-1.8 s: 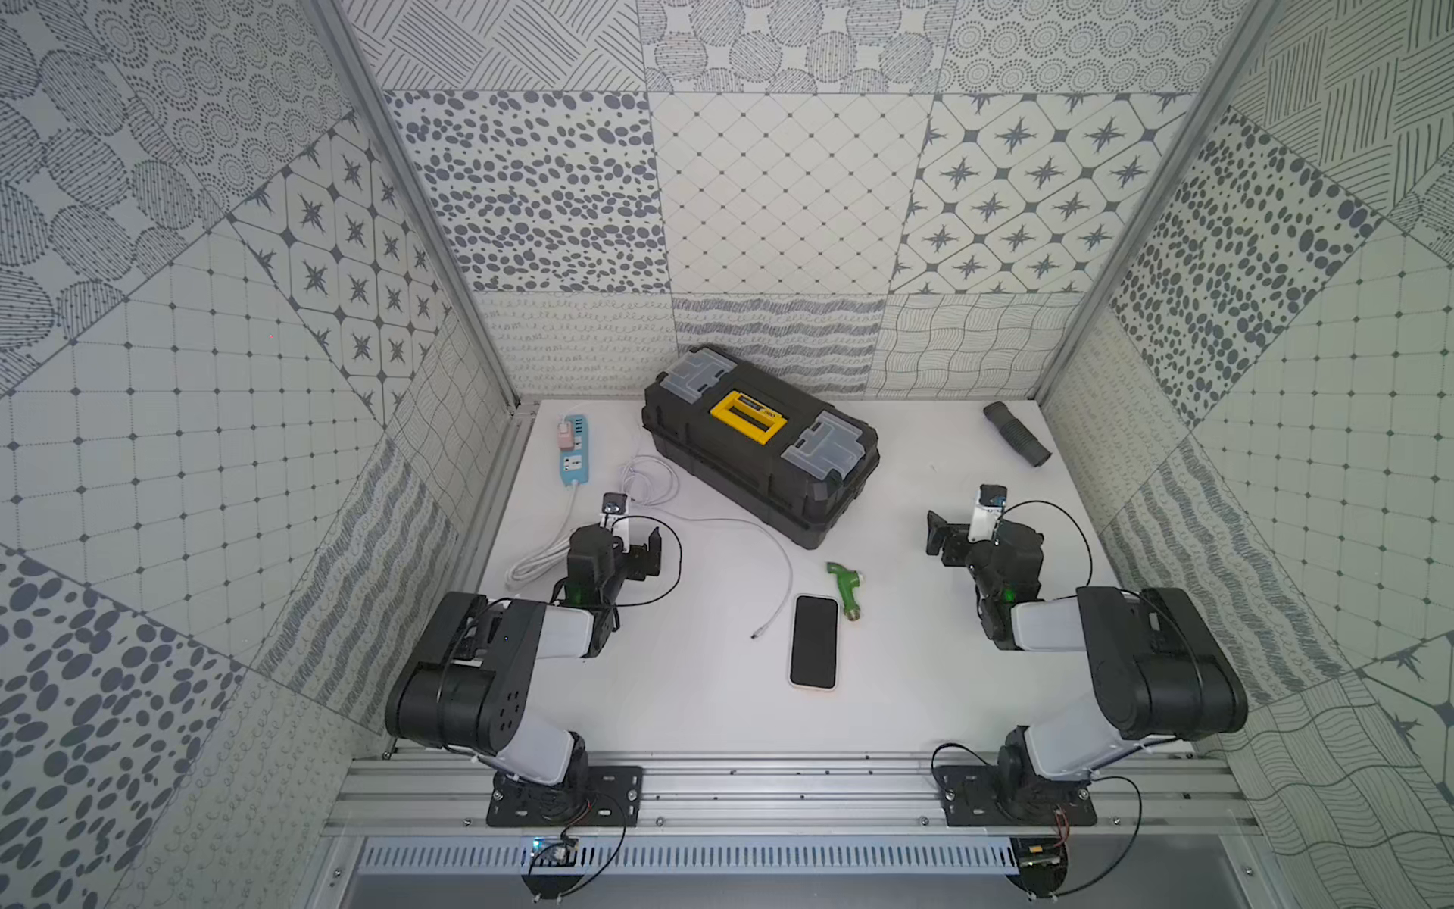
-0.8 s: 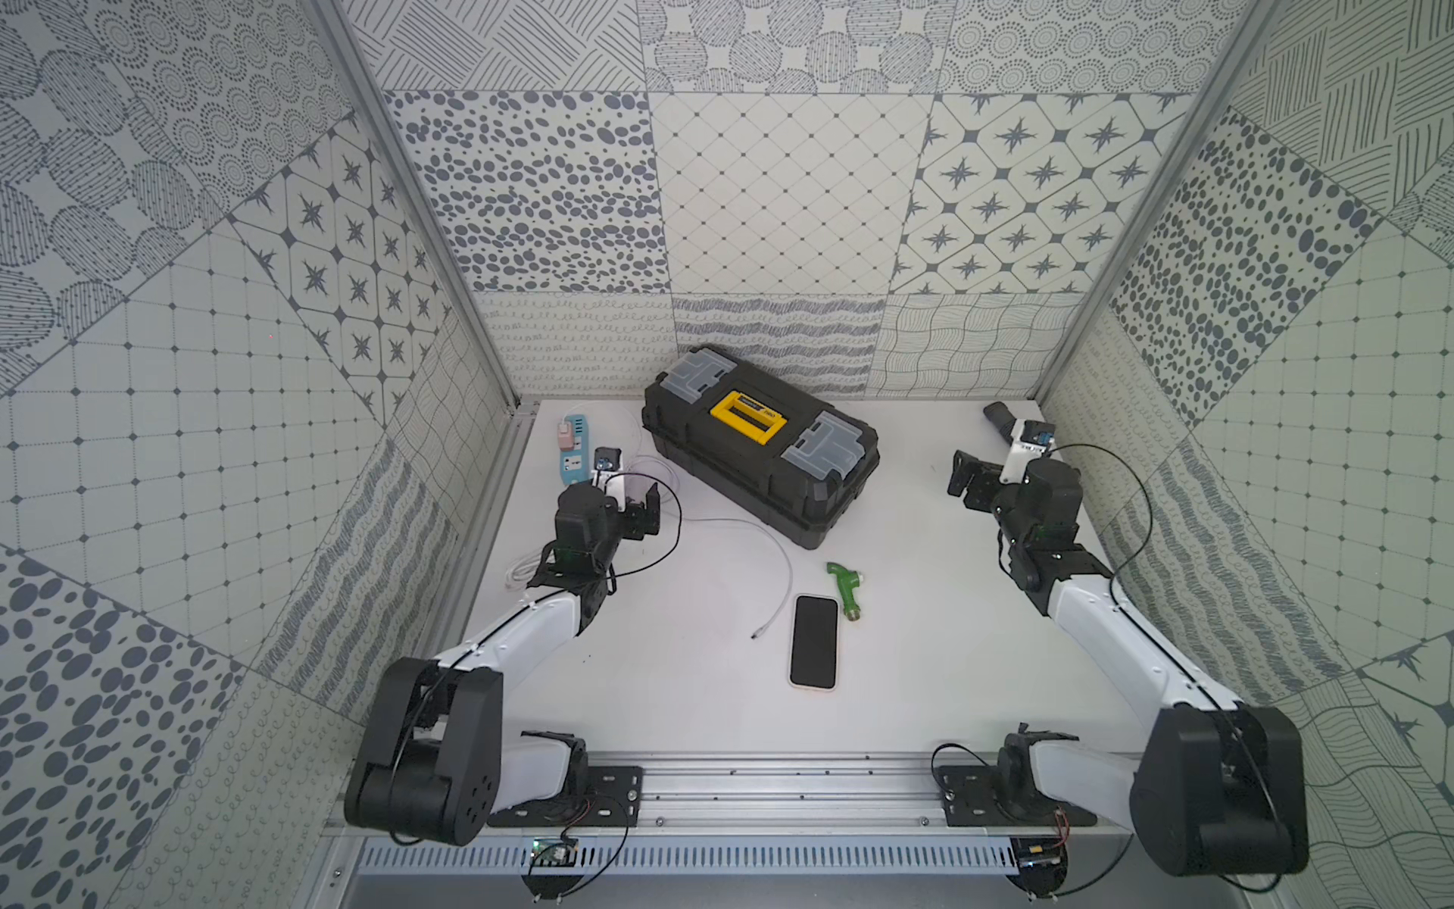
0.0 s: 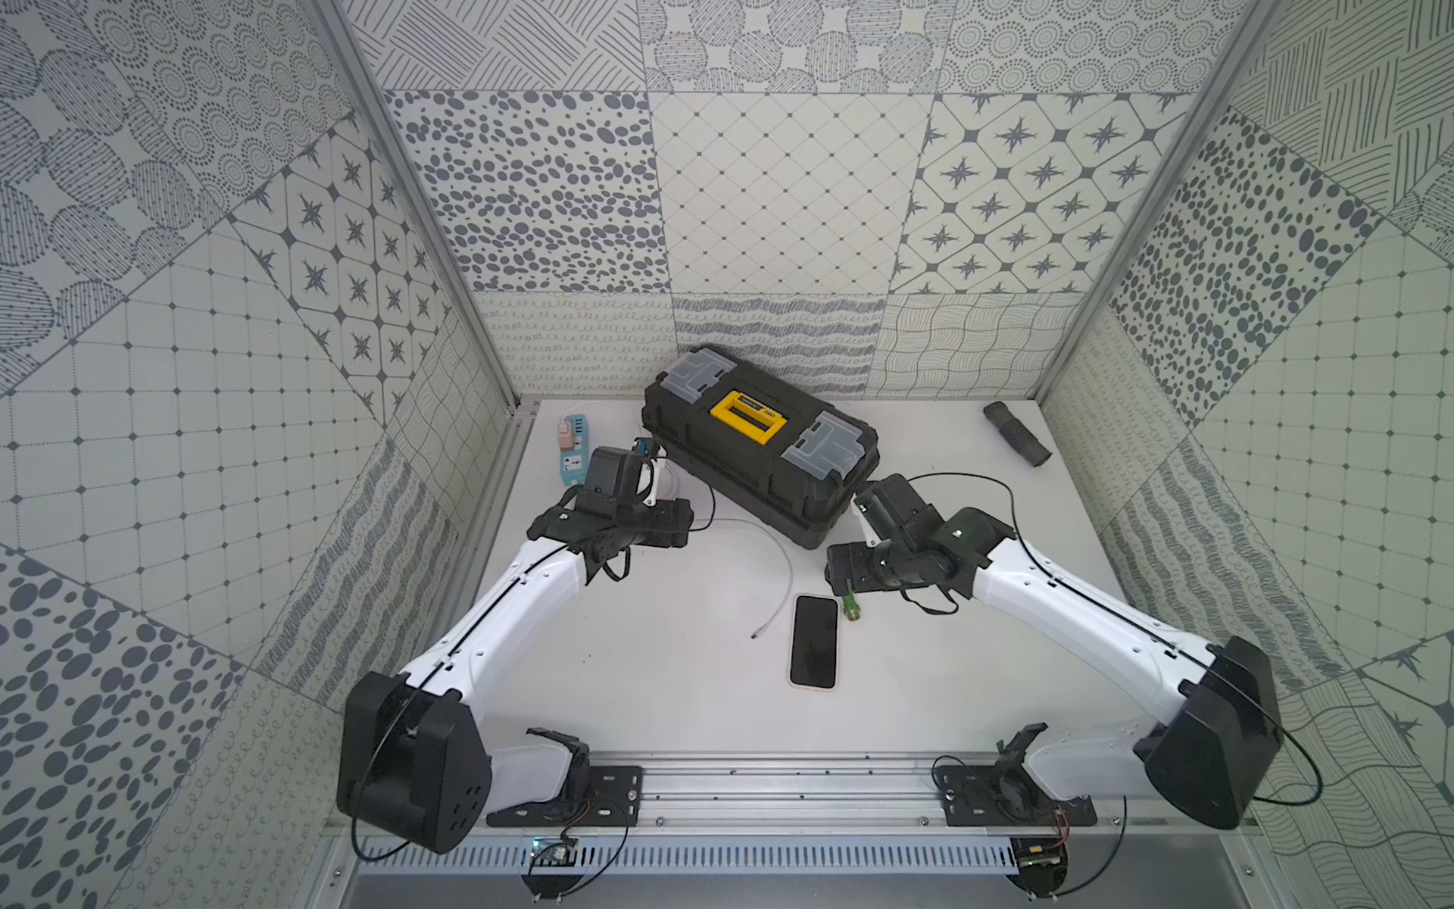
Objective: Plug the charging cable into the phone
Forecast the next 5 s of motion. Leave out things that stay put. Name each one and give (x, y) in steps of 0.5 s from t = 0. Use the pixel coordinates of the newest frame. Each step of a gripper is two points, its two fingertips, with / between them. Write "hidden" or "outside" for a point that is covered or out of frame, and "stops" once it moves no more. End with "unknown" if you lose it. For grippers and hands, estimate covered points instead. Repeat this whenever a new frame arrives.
robot's left gripper: (645, 512)/(691, 516) (633, 533)/(681, 534) (624, 544)/(674, 544) (621, 547)/(671, 548) (620, 550)/(671, 551) (618, 554)/(668, 556) (616, 556)/(667, 557) (615, 557)/(666, 558) (622, 558)/(672, 557) (658, 552)/(700, 538) (705, 542)/(736, 523)
robot's right gripper: (827, 575)/(882, 570) (765, 583)/(816, 568) (756, 594)/(796, 578) (755, 600)/(796, 585) (747, 623)/(787, 605) (748, 627)/(784, 613) (739, 615)/(764, 605) (757, 611)/(759, 611) (771, 598)/(773, 597) (769, 572)/(771, 571) (761, 568)/(763, 567)

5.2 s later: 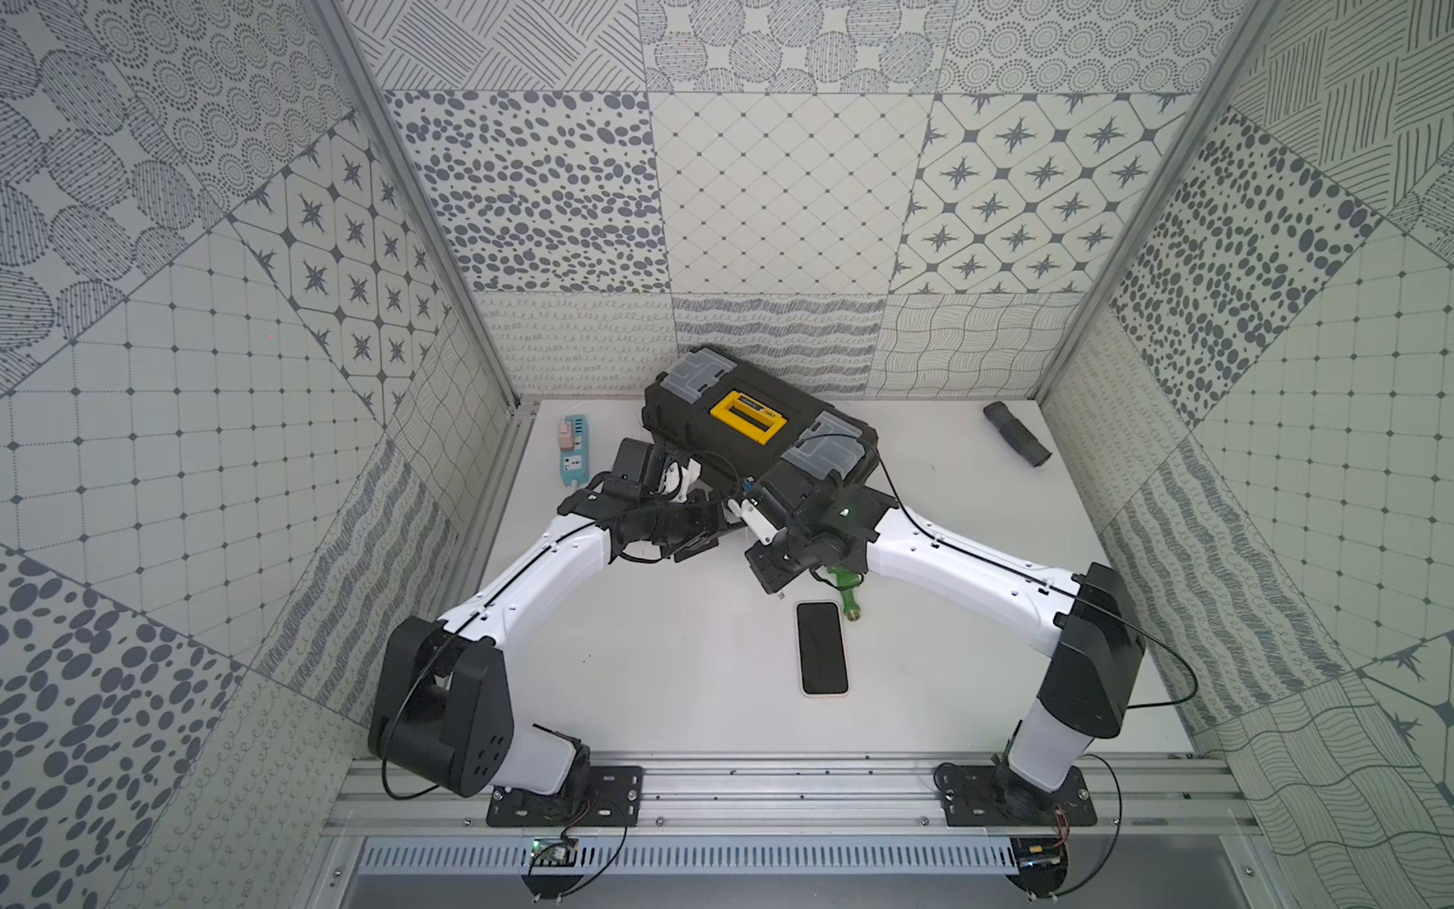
white charging cable: (700, 504) (697, 504) (695, 502) (694, 496) (693, 490) (693, 483) (691, 478) (691, 475) (696, 485) (700, 495) (702, 495)
robot's left gripper: (718, 541)/(748, 521) (741, 538)/(760, 524) (753, 525)/(755, 524) (741, 502)/(742, 501) (725, 480)/(726, 479) (711, 465)/(711, 463) (712, 461)/(712, 459) (707, 465)/(734, 427) (707, 489)/(750, 514) (723, 473)/(747, 525) (751, 480)/(752, 482)
robot's right gripper: (758, 566)/(759, 565) (755, 555)/(757, 553) (743, 557)/(772, 540) (759, 530)/(799, 520) (746, 560)/(774, 554) (720, 542)/(744, 543) (725, 519)/(737, 519) (757, 501)/(761, 501) (766, 494)/(768, 494) (768, 535)/(771, 535) (769, 534)/(776, 534)

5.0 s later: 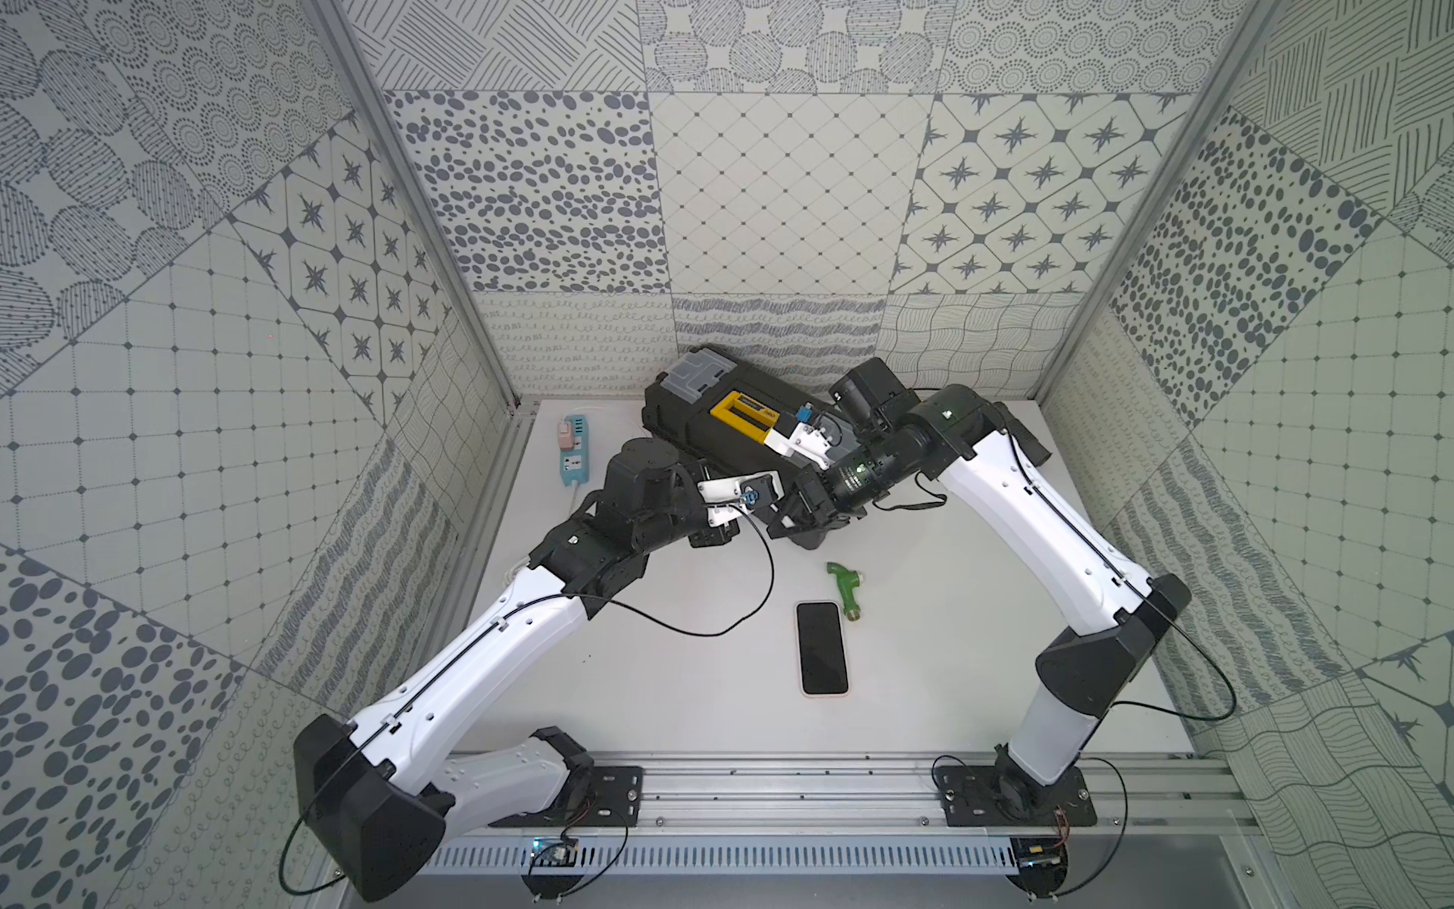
robot's left gripper: (751, 480)/(752, 482) (751, 456)/(753, 458) (761, 448)/(763, 449) (784, 460)/(785, 460) (786, 466)/(787, 466) (778, 465)/(792, 470) (741, 466)/(768, 477) (740, 514)/(785, 528) (763, 584)/(820, 599) (795, 610)/(856, 618) (778, 633)/(834, 641)
robot's right gripper: (769, 534)/(776, 534) (781, 477)/(822, 476) (770, 440)/(796, 436) (754, 403)/(773, 394) (749, 403)/(754, 400) (755, 406)/(757, 405) (798, 394)/(801, 394) (821, 396)/(824, 396) (831, 397)/(835, 397) (843, 382)/(846, 383) (848, 396)/(851, 396)

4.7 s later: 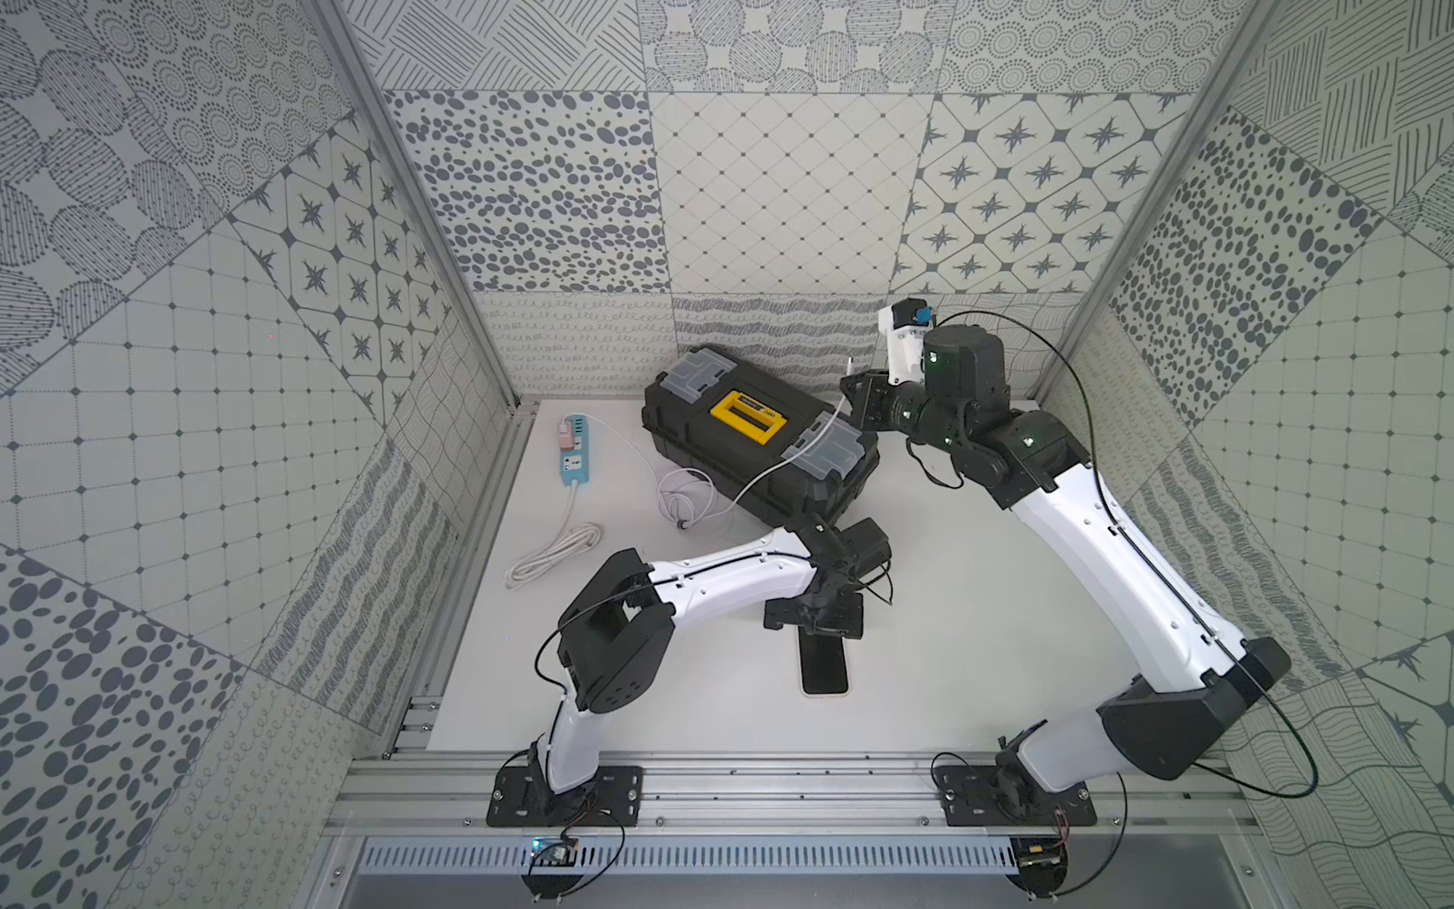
black smartphone: (822, 648) (823, 648) (824, 648) (824, 648) (822, 648) (768, 609) (721, 578) (704, 583) (686, 587) (670, 589) (668, 592)
white charging cable: (718, 495) (719, 495) (720, 495) (720, 495) (720, 495) (716, 492) (713, 491) (710, 504) (707, 517) stops
robot's left gripper: (785, 623)/(844, 631) (779, 635)/(834, 643) (792, 634)/(847, 641) (798, 633)/(852, 639) (797, 632)/(842, 636) (751, 607)/(798, 608) (683, 550)/(730, 538) (634, 561)/(677, 540) (634, 582)/(675, 557) stops
robot's right gripper: (844, 382)/(847, 382) (849, 403)/(853, 403) (851, 409)/(855, 409) (856, 414)/(860, 414) (859, 415)/(862, 415) (840, 404)/(844, 404) (802, 421)/(805, 420) (797, 549)/(800, 546) (767, 601)/(769, 597) (743, 625)/(744, 622) (735, 632)/(737, 629)

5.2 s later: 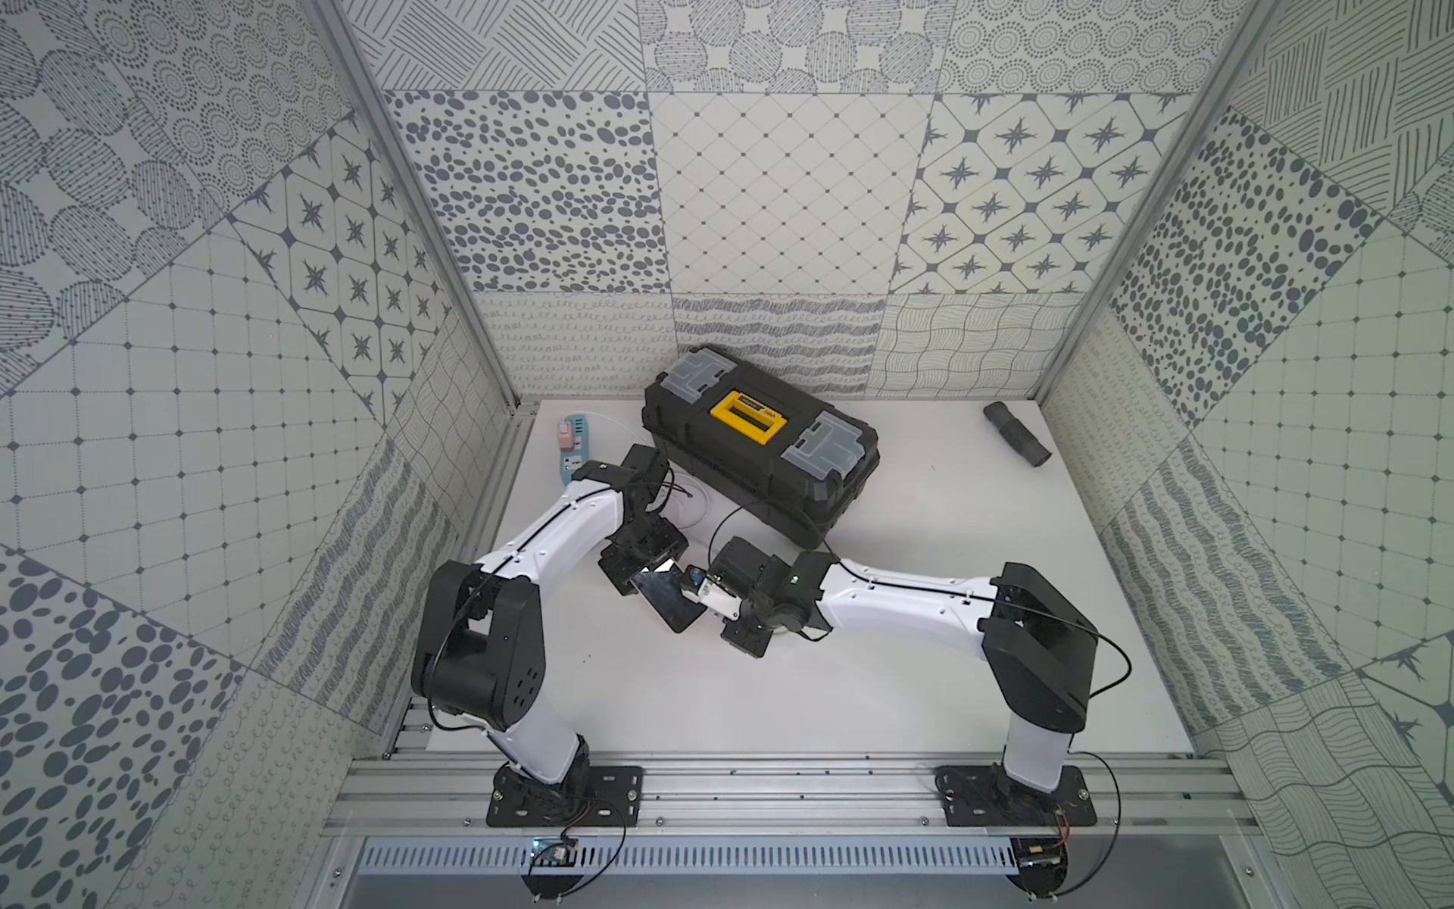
black smartphone: (668, 595) (663, 584) (669, 573) (674, 567) (678, 559) (684, 550) stops
robot's left gripper: (636, 590)/(674, 560) (640, 586)/(672, 552) (652, 577)/(681, 541) (652, 571)/(678, 532) (657, 567)/(682, 528) (657, 563)/(679, 523) (671, 560)/(688, 518) (680, 545)/(689, 522) (646, 536)/(685, 503) (667, 539)/(710, 529) (664, 589)/(705, 552)
robot's right gripper: (731, 628)/(732, 625) (729, 615)/(731, 611) (726, 612)/(728, 608) (733, 599)/(735, 596) (741, 590)/(743, 587) (747, 601)/(749, 597) (768, 563)/(771, 560) (781, 571)/(783, 568) stops

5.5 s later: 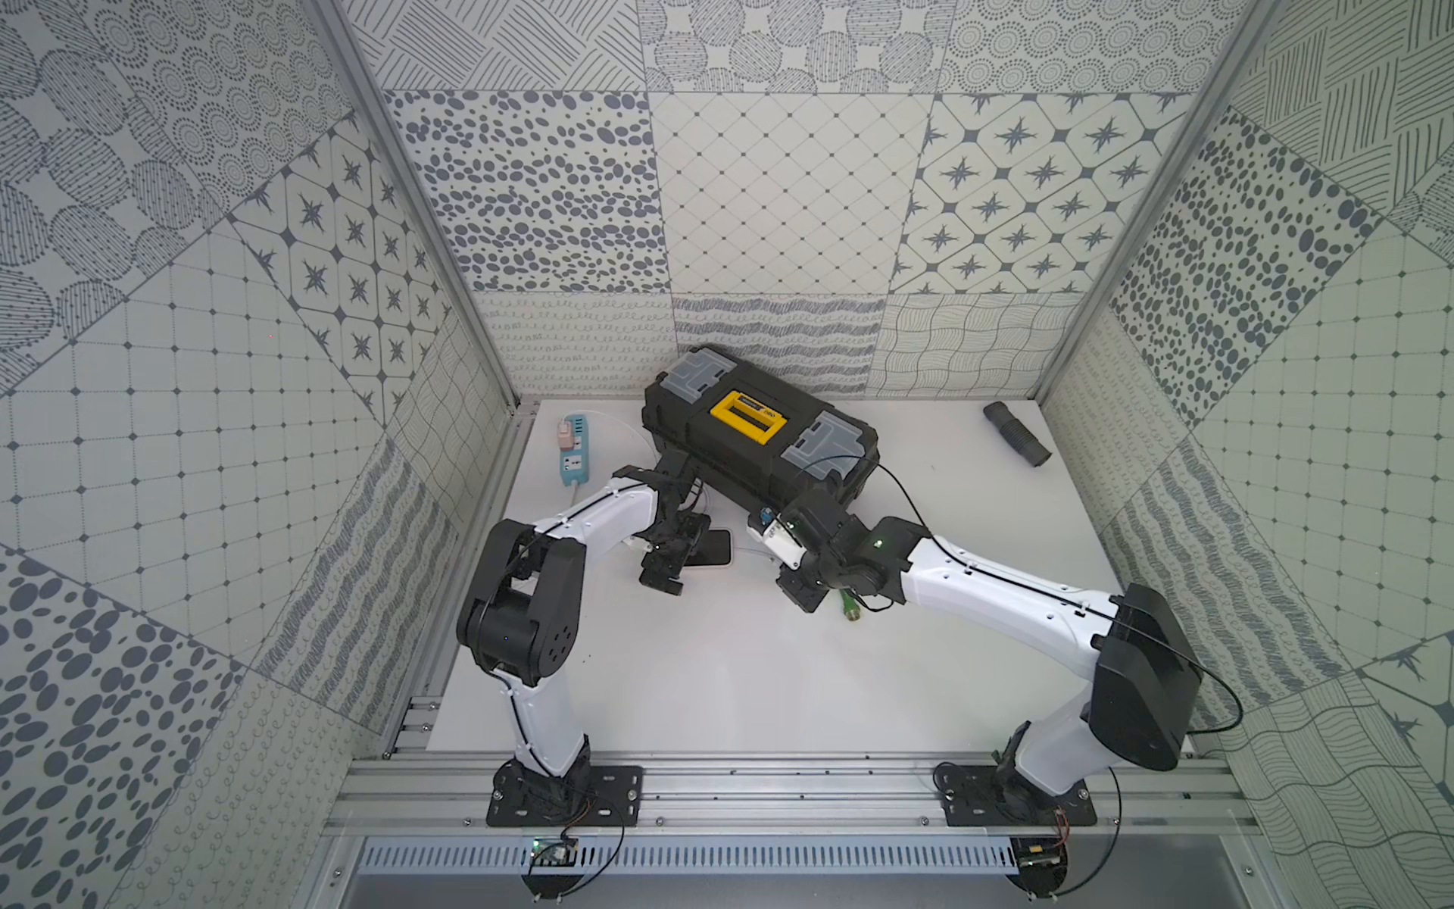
black smartphone: (688, 548) (688, 548) (688, 548) (685, 548) (684, 553) (686, 560) (685, 564) (684, 567) (682, 574) (679, 581) (677, 586)
robot's left gripper: (678, 594)/(700, 546) (695, 569)/(707, 521) (693, 573)/(702, 525) (681, 579)/(689, 531) (671, 581)/(678, 536) (668, 581)/(681, 546) (661, 588)/(684, 552) (657, 586)/(683, 552) (678, 555)/(679, 554) (643, 599)/(677, 561) (642, 594)/(677, 559)
robot's right gripper: (784, 576)/(786, 573) (783, 581)/(785, 578) (786, 579)/(788, 576) (790, 580)/(792, 578) (789, 581)/(791, 578) (790, 581)/(793, 577) (791, 579)/(795, 574) (790, 579)/(795, 573) (792, 574)/(798, 569) (783, 603)/(811, 572) (790, 635)/(823, 600)

